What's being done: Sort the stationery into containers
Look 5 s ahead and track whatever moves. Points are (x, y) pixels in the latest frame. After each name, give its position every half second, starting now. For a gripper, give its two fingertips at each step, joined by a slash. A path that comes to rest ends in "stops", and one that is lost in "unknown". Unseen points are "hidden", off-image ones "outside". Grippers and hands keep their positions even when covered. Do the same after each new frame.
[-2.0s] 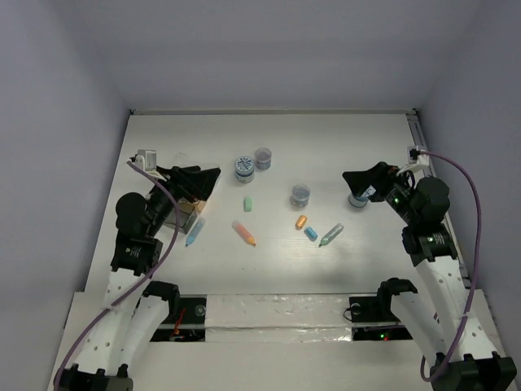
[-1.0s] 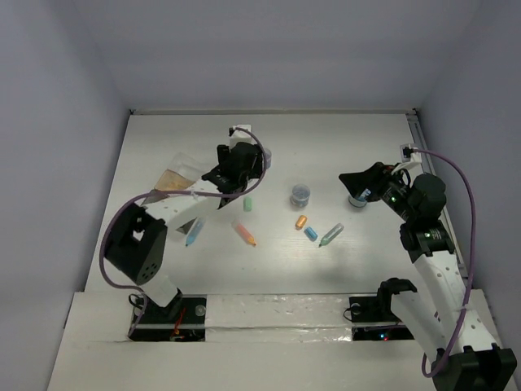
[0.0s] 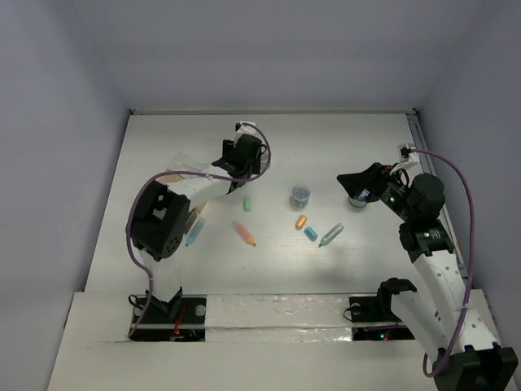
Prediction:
blue jar with patterned lid: (358, 196) (358, 196) (358, 196) (358, 196) (358, 196) (358, 196) hidden (222, 160) (211, 162) (202, 169) (201, 173)
robot's left gripper: (233, 160)/(251, 162) (182, 141)/(200, 134) (172, 160)/(189, 153) (171, 161)/(192, 152) (195, 135)/(220, 130) (186, 178)/(213, 182) (183, 182)/(213, 189) (174, 182)/(205, 186) (166, 182)/(198, 184) (165, 182)/(197, 183) (171, 180)/(202, 179)
robot's right gripper: (338, 175)/(353, 175) (338, 176)/(350, 175) (338, 176)/(348, 175) (338, 175)/(350, 175) (347, 179)/(366, 185) (352, 187)/(375, 195) (340, 182)/(359, 184) (241, 144)/(259, 138) (204, 163)/(219, 156) (195, 166)/(210, 158) (195, 166)/(216, 155)

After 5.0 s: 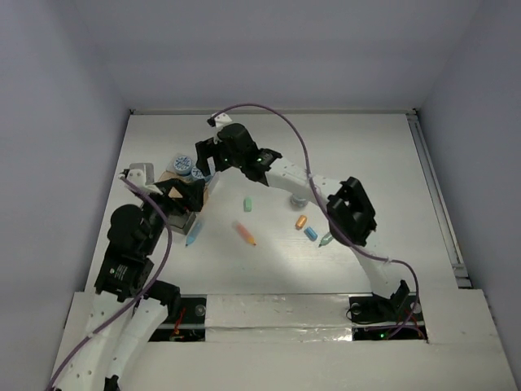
robot's left gripper: (174, 179)/(204, 179) (233, 177)/(259, 175) (253, 150)/(279, 151) (257, 156)/(271, 158) (220, 140)/(238, 137) (163, 185)/(179, 175) (160, 184)/(174, 175) (158, 184)/(180, 170) (174, 153)/(203, 143) (173, 179)/(204, 181) (175, 189)/(205, 195)
robot's right gripper: (198, 165)/(219, 154) (293, 166)/(317, 166) (309, 192)/(334, 191) (303, 194)/(327, 192) (298, 197)/(321, 194) (297, 200)/(318, 196) (297, 200)/(318, 195) (297, 201)/(320, 196) (296, 208)/(321, 205) (289, 198)/(312, 194) (282, 183)/(299, 180)

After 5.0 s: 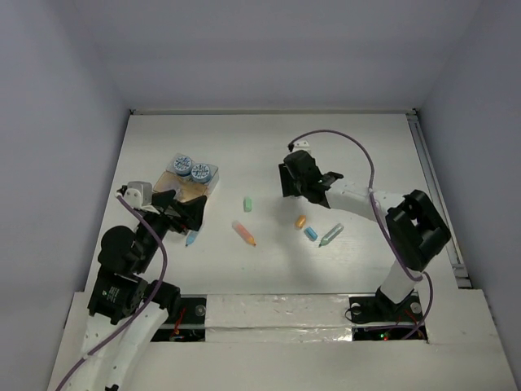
clear jar of clips: hidden (196, 177) hidden hidden (193, 195) hidden hidden hidden (193, 195) hidden hidden
orange highlighter: (243, 233) (243, 233) (243, 233) (243, 233) (243, 233) (243, 233) (243, 233) (243, 233) (249, 232) (249, 224) (246, 222)
robot's left gripper: (175, 190)/(206, 195) (164, 191)/(196, 193) (164, 191)/(195, 193) (163, 191)/(195, 192) (169, 189)/(200, 191) (184, 189)/(213, 192) (186, 189)/(213, 191) (194, 196)/(217, 194) (212, 212)/(228, 208) (228, 212)/(241, 208) (234, 213)/(242, 210)
robot's right gripper: (286, 185)/(303, 182) (192, 173)/(208, 165) (183, 190)/(196, 180) (180, 193)/(199, 179) (210, 179)/(221, 172) (283, 220)/(291, 217) (252, 239)/(267, 227) (246, 241)/(254, 233) (257, 234)/(261, 231) (253, 230)/(257, 226) (249, 228)/(253, 223)

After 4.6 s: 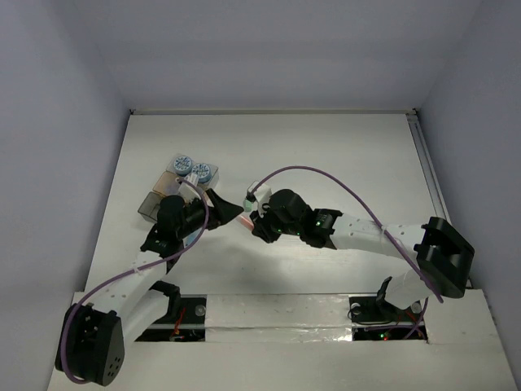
orange highlighter: (248, 225) (245, 221) (242, 218) (238, 215) (234, 210) (231, 209) (235, 212) (239, 215) (257, 257) (252, 256) (247, 254)
robot's left gripper: (230, 211)/(242, 208) (236, 212)/(242, 210) (239, 211)/(241, 210) (233, 200)/(235, 200) (228, 200)/(228, 201) (228, 202)/(228, 204) (229, 203)/(229, 205) (230, 209)/(236, 217) (242, 234)/(246, 240) (246, 251)/(248, 257) (247, 258)/(248, 262)
robot's right gripper: (253, 231)/(256, 226) (247, 226)/(251, 222) (242, 223)/(245, 218) (244, 228)/(260, 207) (240, 225)/(249, 207) (233, 220)/(238, 207) (231, 214)/(232, 211) (238, 213)/(240, 210) (264, 262)/(263, 258) (260, 267)/(260, 264) (251, 260)/(251, 257)

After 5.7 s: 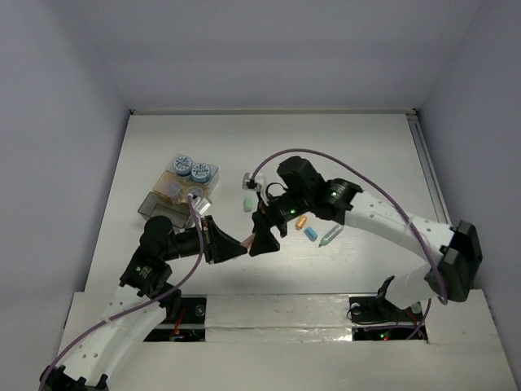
orange highlighter: (247, 243) (242, 213) (241, 204) (241, 204) (242, 204) (240, 203) (238, 202) (238, 199) (237, 196) stops
orange highlighter cap: (301, 222) (301, 222) (301, 222) (301, 222) (300, 222) (282, 205) (263, 185) (255, 181) (248, 177) (243, 178) (240, 181)
robot's left gripper: (246, 247)/(247, 248) (241, 217)/(243, 218) (239, 208)/(241, 209) (240, 210)/(242, 211) (241, 210)/(243, 212) (238, 209)/(241, 211) (236, 206)/(238, 207) stops
robot's right gripper: (249, 254)/(252, 235) (284, 206)/(284, 206) (296, 210)/(311, 211) (295, 216)/(307, 217) (293, 218)/(303, 219) (289, 217)/(295, 217) (254, 162)/(258, 163) (248, 164)/(252, 166) (245, 167)/(249, 169) (242, 169)/(246, 171) (239, 172)/(243, 174)

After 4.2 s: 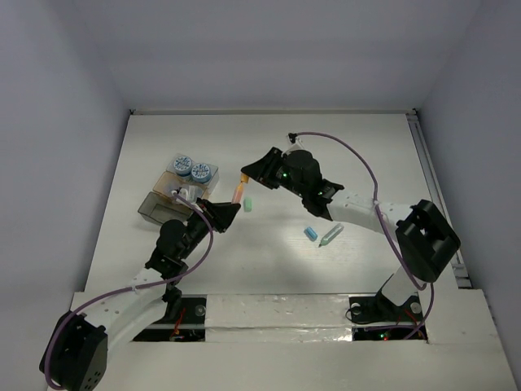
orange highlighter: (237, 195) (236, 195) (235, 194) (239, 193) (242, 192) (244, 191) (229, 175) (187, 193) (167, 201) hidden hidden
orange highlighter cap: (245, 176) (242, 179) (239, 182) (242, 181) (245, 180) (246, 180) (228, 165) (182, 185) (160, 195) hidden hidden
robot's left gripper: (236, 202)/(238, 203) (237, 203)/(240, 204) (234, 200)/(237, 200) (235, 198)/(238, 198) (240, 196)/(243, 197) (244, 197)/(248, 197) (231, 185)/(235, 185) (191, 204)/(194, 202) (172, 209)/(174, 206) (169, 216)/(175, 208) (170, 209)/(183, 194)
robot's right gripper: (242, 169)/(246, 171) (240, 171)/(244, 173) (236, 174)/(240, 175) (234, 174)/(238, 176) (241, 176)/(245, 178) (246, 179)/(250, 181) (252, 186)/(269, 190) (285, 208)/(305, 208) (280, 221)/(301, 218) (279, 223)/(300, 219) (277, 227)/(299, 223)

